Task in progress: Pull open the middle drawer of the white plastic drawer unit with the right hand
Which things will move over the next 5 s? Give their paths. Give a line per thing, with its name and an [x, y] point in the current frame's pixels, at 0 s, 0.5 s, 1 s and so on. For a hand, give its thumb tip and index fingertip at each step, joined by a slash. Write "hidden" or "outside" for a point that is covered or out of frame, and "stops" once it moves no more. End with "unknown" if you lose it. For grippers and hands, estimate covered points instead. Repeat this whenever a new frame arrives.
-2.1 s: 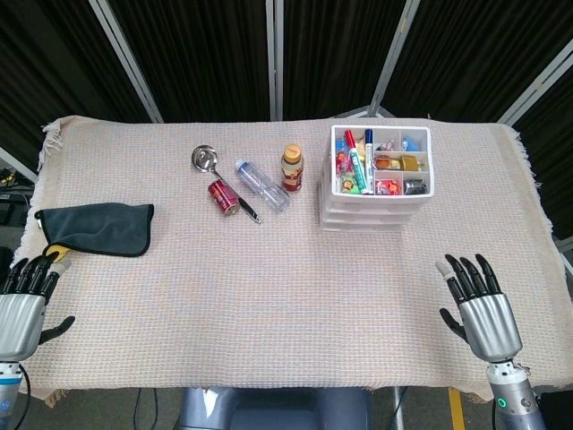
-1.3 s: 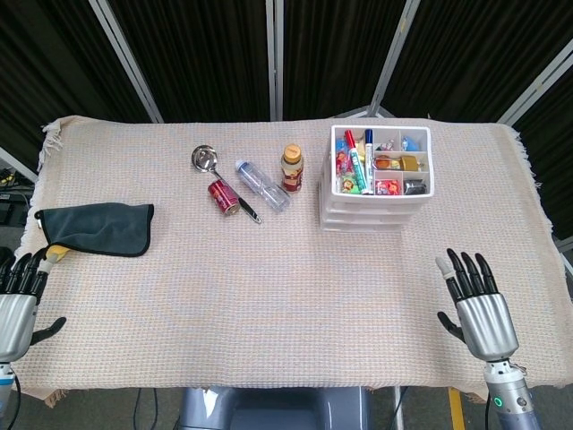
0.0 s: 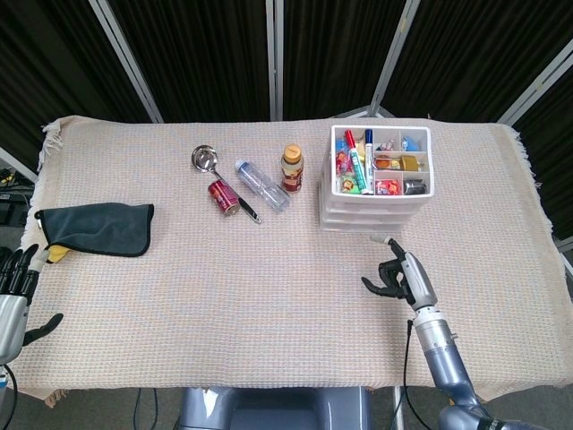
clear plastic drawer: [372, 185] [372, 185] [372, 185] [372, 185] [372, 185] [372, 185] [372, 186] [371, 187] [371, 195] [372, 201] [372, 201]
left robot hand: [62, 315]/[47, 252] [61, 314]/[47, 251] [64, 314]/[51, 251] [64, 314]/[51, 251] [64, 314]/[50, 251] [63, 313]/[49, 249] [64, 314]/[50, 250] [65, 314]/[52, 250] [69, 315]/[57, 252] stops
right robot hand: [363, 279]/[372, 238] [362, 262]/[375, 225] [355, 251]/[369, 215] [352, 244]/[366, 211] [349, 239]/[361, 214] [350, 238]/[360, 216] [352, 236]/[363, 211] [349, 232]/[358, 212] [349, 244]/[356, 225] [353, 255]/[357, 233] [362, 264]/[368, 232]

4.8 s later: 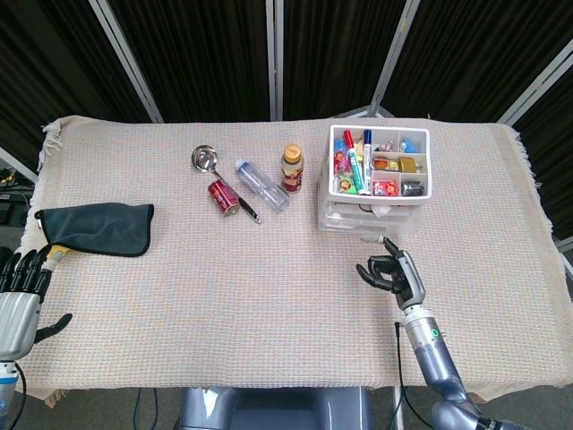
clear plastic drawer: [372, 201] [372, 201] [372, 201] [372, 209] [373, 220] [374, 232] stops
white pom-pom with black loop: [378, 206] [378, 206] [378, 206] [378, 215] [378, 227] [379, 238] [380, 242] [381, 238] stops
left robot hand: [72, 315]/[62, 254] [66, 318]/[58, 255] [62, 322]/[55, 256] [61, 321]/[53, 256] [62, 321]/[54, 256] [63, 323]/[56, 257] [63, 323]/[56, 258] [62, 323]/[55, 258] [60, 322]/[51, 257] [55, 322]/[43, 256] [52, 321]/[39, 256]
right robot hand: [357, 265]/[363, 238] [371, 262]/[379, 220] [387, 254]/[394, 225] [391, 247]/[393, 229] [394, 251]/[395, 238] [395, 264]/[397, 251] [396, 273]/[400, 255] [392, 283]/[397, 237] [385, 283]/[390, 234] [386, 261]/[394, 222] [386, 247]/[394, 220]

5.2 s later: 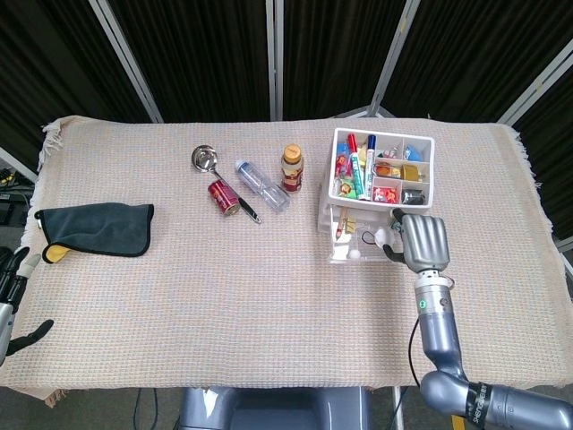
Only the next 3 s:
white pom-pom with black loop: [381, 237] [381, 237] [382, 236] [373, 236] [366, 258] [386, 281] [405, 288]
right robot hand: [385, 245]/[392, 224] [381, 246]/[389, 226] [384, 243]/[386, 230] [374, 240]/[374, 228] [372, 263]/[371, 251] [397, 286]/[396, 267] [422, 295]/[421, 265]

